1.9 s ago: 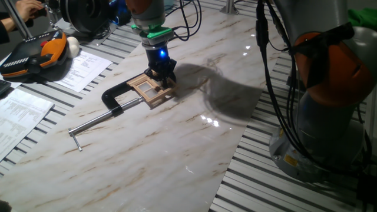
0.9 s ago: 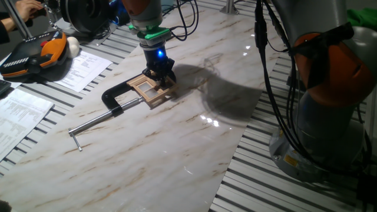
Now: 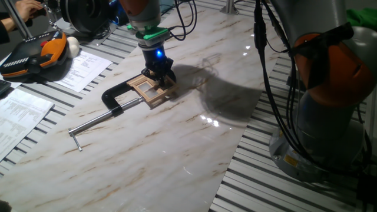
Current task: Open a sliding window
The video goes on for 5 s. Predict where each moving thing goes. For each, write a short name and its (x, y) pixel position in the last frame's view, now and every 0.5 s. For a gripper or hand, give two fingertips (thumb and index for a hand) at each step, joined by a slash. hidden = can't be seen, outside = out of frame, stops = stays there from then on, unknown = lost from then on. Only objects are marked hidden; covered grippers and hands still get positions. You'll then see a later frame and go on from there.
person's hand: (40, 9)/(45, 5) (40, 9)/(45, 5) (40, 9)/(45, 5) (40, 9)/(45, 5) (40, 9)/(45, 5) (40, 9)/(44, 5) (35, 9)/(39, 6) (31, 10)/(36, 7) stops
gripper: (161, 84)/(161, 84) (161, 84)/(161, 84) (161, 84)/(161, 84) (161, 84)/(161, 84) (161, 84)/(161, 84) (161, 80)/(161, 80) (155, 83)/(155, 83) (151, 87)/(151, 87) (149, 89)/(149, 89) stops

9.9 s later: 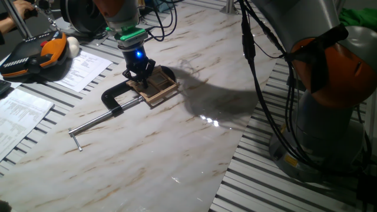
gripper: (144, 86)/(144, 86) (145, 85)/(145, 85) (151, 88)/(151, 88) (153, 91)/(153, 91) stops

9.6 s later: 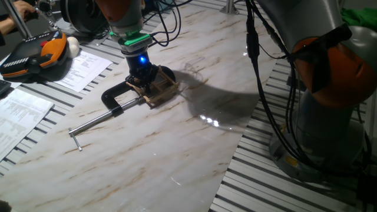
gripper: (147, 91)/(147, 91) (147, 91)/(147, 91) (146, 91)/(146, 91) (147, 91)/(147, 91) (146, 91)/(146, 91) (148, 91)/(148, 91) (148, 85)/(148, 85) (149, 77)/(149, 77) (154, 70)/(154, 70) (153, 65)/(153, 65) (155, 60)/(155, 60)

